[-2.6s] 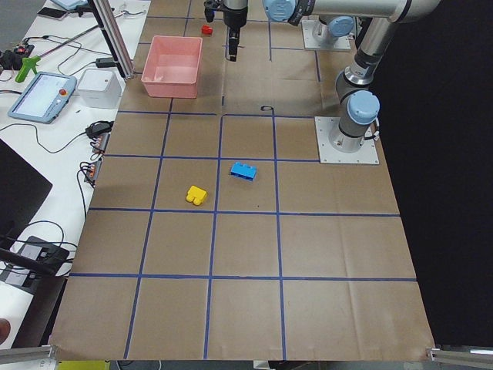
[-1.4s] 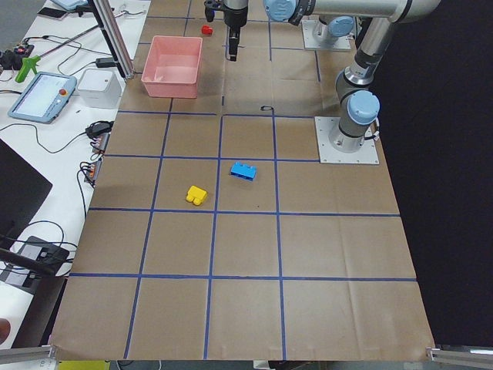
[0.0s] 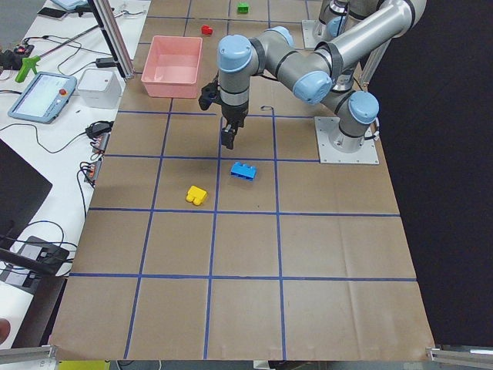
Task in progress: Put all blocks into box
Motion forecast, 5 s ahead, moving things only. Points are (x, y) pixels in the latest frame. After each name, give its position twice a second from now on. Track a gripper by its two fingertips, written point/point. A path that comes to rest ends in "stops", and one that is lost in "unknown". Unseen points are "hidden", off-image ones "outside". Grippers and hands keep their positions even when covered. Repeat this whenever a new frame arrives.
blue block: (243, 171) (243, 171) (243, 171) (243, 171) (244, 171) (244, 171) (244, 171) (243, 172) (232, 157) (214, 133) (195, 106)
robot's left gripper: (230, 150)/(240, 130) (226, 160)/(233, 139) (225, 168)/(231, 148) (232, 172)/(238, 153) (234, 176)/(240, 158) (237, 176)/(243, 159) (238, 175)/(244, 162) (238, 176)/(243, 165) (227, 168)/(232, 156) (206, 138)/(210, 125) (179, 102)/(182, 90)
robot's right gripper: outside outside outside outside (239, 1)/outside (239, 4)/outside (240, 8)/(239, 0) (241, 9)/(240, 1) (243, 10)/(242, 2) (245, 10)/(244, 3) (248, 5)/outside

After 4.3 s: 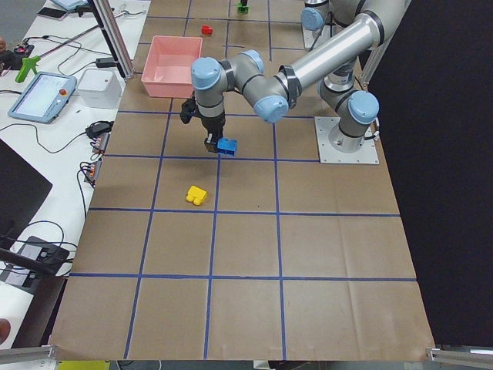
blue block: (224, 146) (200, 114) (188, 96) (177, 79) (169, 67) (171, 73) (172, 80) hidden hidden hidden hidden
green block: (243, 8) (245, 6) hidden hidden hidden hidden hidden hidden hidden (182, 61) (182, 61)
robot's left gripper: (215, 150)/(219, 137) (191, 119)/(194, 107) (170, 72)/(170, 61) (166, 60)/(164, 50) (166, 71)/(164, 60) (166, 62)/(164, 47) (174, 60)/(173, 45) (184, 87)/(185, 70) (182, 135)/(187, 115) (174, 173)/(186, 153) (173, 194)/(185, 175)
robot's right gripper: (244, 11)/(243, 3) (247, 9)/(247, 3) outside outside outside outside outside (183, 31)/(178, 26) (175, 43)/(169, 38) (173, 39)/(165, 32) (173, 15)/(169, 6)

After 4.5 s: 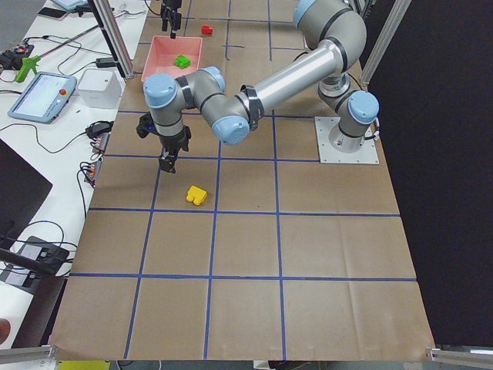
yellow block: (196, 195) (196, 195) (196, 195) (196, 195) (196, 196) (196, 197) (191, 179) (182, 142) (173, 106) (170, 74) (168, 69)
robot's left gripper: (174, 171)/(186, 151) (173, 193)/(185, 173) (183, 203)/(193, 183) (191, 206)/(201, 187) (194, 205)/(203, 189) (193, 204)/(200, 191) (189, 202)/(197, 190) (178, 170)/(186, 158) (170, 113)/(175, 101) (172, 77)/(173, 67) (168, 73)/(167, 64)
robot's right gripper: (173, 40)/(166, 33) (172, 17)/(168, 8) outside (191, 5)/outside (202, 19)/(204, 8) (209, 29)/(211, 18) (207, 31)/(209, 20) (207, 33)/(209, 23) (208, 35)/(209, 25) (207, 33)/(208, 29) (202, 20)/(203, 16)

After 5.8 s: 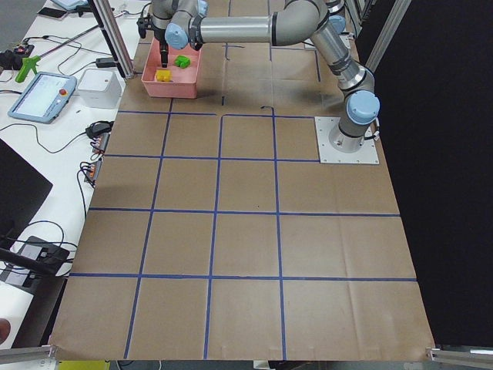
red block: hidden hidden (175, 24) (176, 45) (176, 68) stops
robot's left gripper: (165, 68)/(164, 54) (175, 67)/(177, 51) (203, 76)/(205, 60) (215, 67)/(217, 51) (220, 65)/(222, 49) stops
robot's right gripper: outside outside (180, 25)/(180, 22) (171, 41)/(172, 37) (165, 39)/(165, 30) (170, 33)/(171, 24) (194, 13)/(194, 4) (230, 3)/outside (246, 5)/outside (246, 3)/outside outside

